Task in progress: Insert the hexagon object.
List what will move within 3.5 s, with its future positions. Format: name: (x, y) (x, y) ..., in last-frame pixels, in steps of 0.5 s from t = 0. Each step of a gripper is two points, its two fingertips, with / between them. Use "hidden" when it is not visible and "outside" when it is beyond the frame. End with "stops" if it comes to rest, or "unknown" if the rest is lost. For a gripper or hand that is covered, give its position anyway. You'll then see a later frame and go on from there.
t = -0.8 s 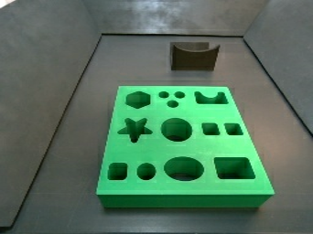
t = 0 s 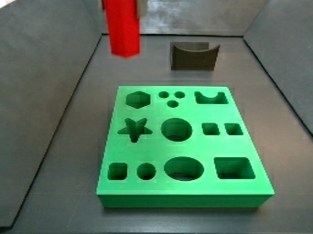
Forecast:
red hexagonal peg: (122, 22) (129, 45) (136, 68) (136, 72) (136, 75) (136, 78) (137, 80) (137, 82)
robot gripper: (103, 10)/(141, 17) (112, 37)/(145, 45) (121, 64)/(150, 74) (121, 67)/(151, 77) (121, 70)/(151, 79) (121, 73)/(151, 82) (122, 77)/(152, 85) (122, 82)/(153, 88)

